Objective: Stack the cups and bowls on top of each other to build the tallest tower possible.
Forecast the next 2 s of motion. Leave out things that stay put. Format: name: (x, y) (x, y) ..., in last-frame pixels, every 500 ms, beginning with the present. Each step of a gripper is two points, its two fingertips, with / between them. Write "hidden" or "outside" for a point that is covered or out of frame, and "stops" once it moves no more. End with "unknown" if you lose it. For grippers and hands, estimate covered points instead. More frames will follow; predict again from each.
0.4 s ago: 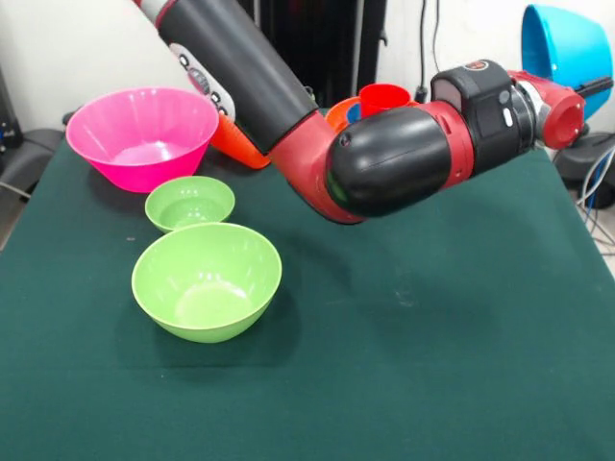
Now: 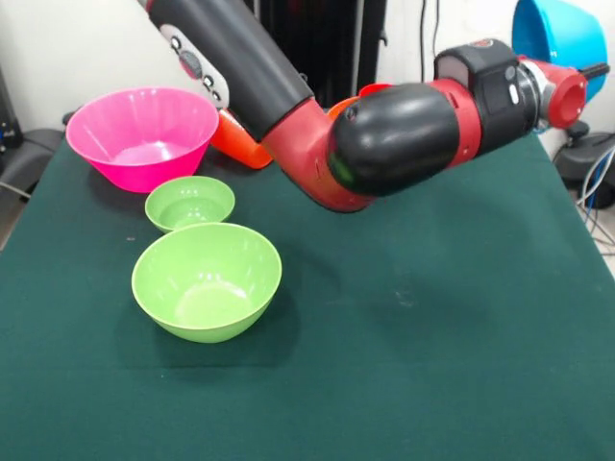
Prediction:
large blue bowl: (559, 51) (544, 62) (539, 90) (555, 102) (564, 109)
gripper: (602, 66)/(602, 66) (595, 59)/(595, 59) (596, 78)/(596, 78) outside outside

